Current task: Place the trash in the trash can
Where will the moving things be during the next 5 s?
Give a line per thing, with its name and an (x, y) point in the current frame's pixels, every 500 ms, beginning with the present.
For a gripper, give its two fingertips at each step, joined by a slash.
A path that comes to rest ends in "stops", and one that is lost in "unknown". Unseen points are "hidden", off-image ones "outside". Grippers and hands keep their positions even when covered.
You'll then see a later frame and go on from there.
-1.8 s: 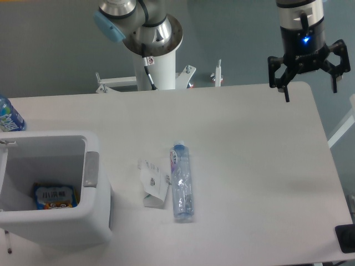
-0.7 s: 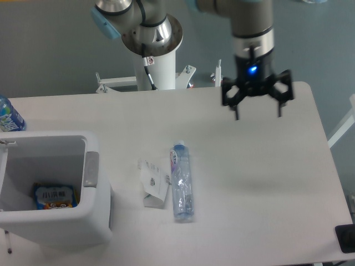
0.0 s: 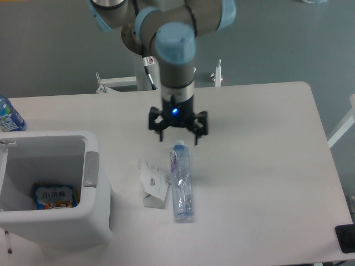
white paper wrapper: (154, 183) (154, 183) (154, 183) (154, 183) (154, 186) (153, 190) (166, 185) (186, 175) (133, 170) (58, 175) (30, 182)
gripper: (197, 138)/(165, 136) (172, 164)/(142, 159) (165, 177)/(135, 173) (160, 184)/(131, 179) (145, 182)/(145, 182) (150, 182)/(150, 182) (166, 179)/(166, 179) (195, 156)/(195, 156) (151, 144)/(151, 144) (71, 156)/(71, 156) (35, 161)/(35, 161)

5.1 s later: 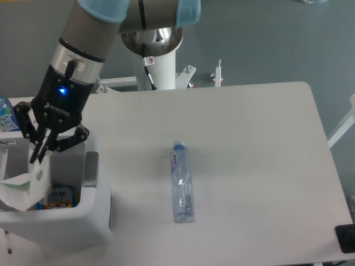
white paper wrapper: (28, 183) (69, 192) stops
gripper: (35, 163)/(31, 162) (69, 166)/(23, 147) (176, 159)/(130, 155) (238, 159)/(199, 163) (233, 176)/(200, 181) (214, 187)/(183, 189) (199, 185)/(169, 184) (198, 184)/(169, 183) (197, 184)/(168, 182) (194, 184)/(172, 183) (192, 185)/(174, 183)

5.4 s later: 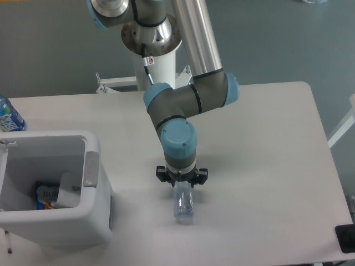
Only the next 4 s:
clear plastic bottle: (183, 181) (191, 185) (203, 193) (176, 192) (97, 180) (22, 178) (42, 188) (62, 198) (71, 203)
gripper: (193, 184)/(175, 183) (204, 182)/(185, 182) (215, 199)/(191, 199) (221, 196)/(191, 200) (116, 190)/(82, 186) (35, 187)/(6, 179) (50, 185)/(3, 171) (84, 177)/(34, 166) (241, 165)/(191, 169)

